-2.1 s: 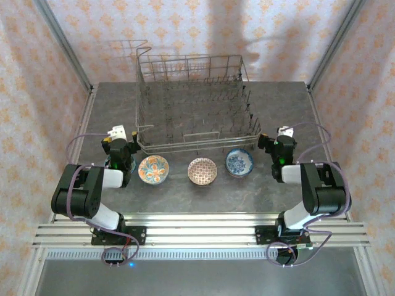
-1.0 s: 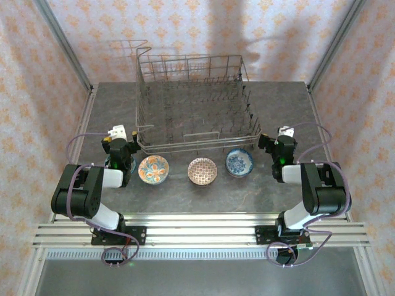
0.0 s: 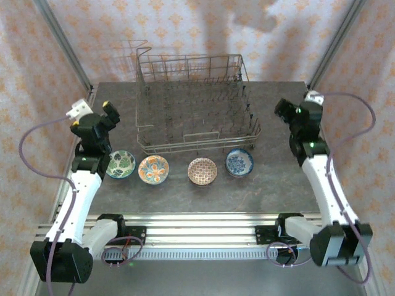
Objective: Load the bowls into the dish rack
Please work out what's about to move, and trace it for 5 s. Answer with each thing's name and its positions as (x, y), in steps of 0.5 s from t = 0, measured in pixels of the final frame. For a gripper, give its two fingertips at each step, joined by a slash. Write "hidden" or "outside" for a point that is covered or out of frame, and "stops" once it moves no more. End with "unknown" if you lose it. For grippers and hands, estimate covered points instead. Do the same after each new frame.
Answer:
wire dish rack: (195, 105) (195, 105) (195, 105) (203, 106) (214, 107) (230, 108) (242, 108) (247, 107) (252, 107) (258, 106) (262, 105)
blue floral bowl: (239, 163) (239, 163) (239, 163) (241, 165) (242, 167) (244, 168) (246, 169) stops
robot's left gripper: (82, 119)/(105, 105) (117, 112)/(139, 105) (132, 115)/(153, 110) (143, 118)/(163, 116) (158, 117)/(178, 117) (175, 116)/(194, 118) (186, 113)/(205, 116) (190, 113)/(209, 116) (197, 114)/(216, 117) (206, 113)/(226, 117) (208, 113)/(229, 116)
robot's right gripper: (285, 102)/(304, 111) (255, 114)/(272, 117) (257, 116)/(270, 119) (261, 117)/(270, 119) (277, 120)/(286, 124) (292, 124)/(300, 129) (303, 126)/(312, 133) (305, 128)/(322, 138) (308, 120)/(327, 131) (304, 123)/(323, 135) (299, 127)/(318, 139)

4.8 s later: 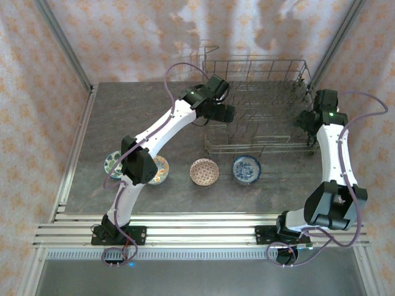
blue floral bowl: (247, 170) (247, 170) (247, 170) (247, 170) (247, 170) (246, 170) (239, 170) (235, 170) stops
robot's left gripper: (208, 112)/(228, 116) (202, 112)/(223, 115) (190, 123)/(212, 126) (172, 139)/(193, 140) (172, 142)/(193, 144) (173, 144)/(193, 146) (172, 146)/(193, 148) (171, 149)/(191, 151) (174, 151)/(193, 152) (183, 156)/(201, 155) (184, 157)/(202, 155)
robot's right gripper: (302, 124)/(321, 136) (293, 128)/(312, 139) (277, 139)/(293, 146) (259, 162)/(273, 166) (257, 167)/(269, 171) (253, 170)/(263, 173) (249, 173)/(254, 174) (241, 173)/(253, 174) (246, 166)/(255, 167) (246, 165)/(253, 165) (248, 168)/(255, 169)

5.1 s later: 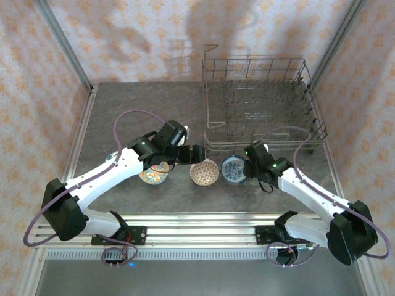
blue floral bowl: (235, 170) (235, 170) (235, 170) (234, 170) (234, 170) (234, 170) (231, 170) (223, 168) (230, 172) stops
brown lattice-patterned bowl: (204, 172) (204, 172) (204, 172) (204, 172) (204, 172) (204, 172) (201, 173) (195, 173) stops
black and white patterned bowl: hidden hidden hidden hidden hidden hidden hidden (223, 171) (230, 175) stops
robot's left gripper: (185, 157)/(203, 156) (186, 158)/(203, 157) (186, 158)/(203, 157) (188, 160)/(206, 160) (201, 166)/(219, 168) (214, 164)/(230, 165) (216, 163)/(233, 163) (214, 163)/(230, 162) (214, 163)/(231, 162) (214, 168)/(229, 168) (217, 168)/(231, 168)
robot's right gripper: (248, 168)/(256, 169) (248, 170)/(254, 171) (248, 170)/(250, 171) (249, 170)/(250, 171) (248, 171)/(248, 171) (248, 172)/(248, 172) (244, 171)/(244, 171) (238, 170)/(238, 170) (245, 173)/(245, 173) stops

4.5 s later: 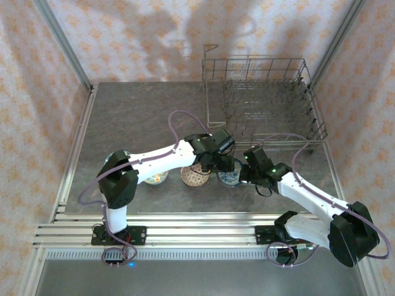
robot's left gripper: (214, 168)/(229, 168) (217, 168)/(231, 168) (215, 171)/(229, 171) (212, 177)/(226, 176) (214, 178)/(225, 178) (217, 179)/(222, 178) (219, 180)/(220, 180) (220, 179)/(220, 179) (221, 176)/(221, 176) (222, 175)/(222, 175) (220, 170)/(224, 170)
robot's right gripper: (245, 174)/(245, 174) (245, 174)/(245, 174) (246, 174)/(246, 175) (246, 176)/(246, 176) (245, 178)/(246, 178) (244, 178)/(245, 178) (240, 178)/(251, 179) (241, 176)/(254, 177) (244, 176)/(255, 178) (247, 175)/(250, 175) (248, 171)/(249, 171)

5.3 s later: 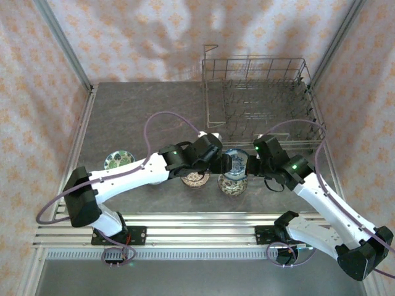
blue floral bowl: (236, 164) (248, 138) (260, 112) (280, 98) hidden hidden hidden (310, 106) (309, 107) (307, 108) (306, 109)
robot's left gripper: (216, 163)/(229, 163) (201, 143)/(215, 142) (182, 129)/(196, 126) (183, 129)/(197, 126) (185, 125)/(198, 123) (181, 123)/(193, 120) (180, 123)/(192, 120) (180, 115)/(192, 111) stops
robot's right gripper: (250, 165)/(250, 165) (250, 153)/(250, 153) (264, 113)/(264, 113) (299, 99)/(299, 99) (314, 102)/(314, 102) (322, 112)/(322, 112) (322, 113)/(322, 113) (323, 108)/(323, 108) (317, 103)/(317, 103) (315, 102)/(315, 102) (314, 102)/(314, 102)

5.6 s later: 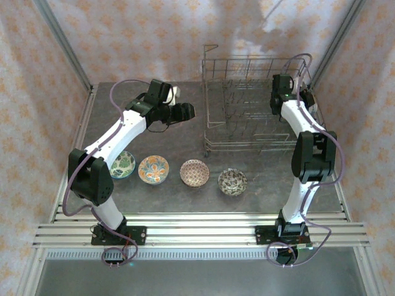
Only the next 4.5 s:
blue floral bowl: (305, 110) (304, 110) (301, 112) hidden hidden (297, 118) stops
robot's left gripper: (181, 117)/(193, 114) (181, 116)/(192, 113) (181, 117)/(192, 113) (181, 118)/(192, 114) (181, 119)/(192, 115) (186, 134)/(198, 129) (180, 141)/(192, 136) (180, 138)/(194, 135) stops
robot's right gripper: (312, 103)/(313, 102) (308, 104)/(312, 102) (304, 105)/(309, 103) (298, 110)/(305, 107) (294, 109)/(306, 105) (291, 97)/(310, 95) (265, 135)/(282, 135) (248, 174)/(261, 174) (244, 177)/(254, 178) (244, 181)/(251, 182)

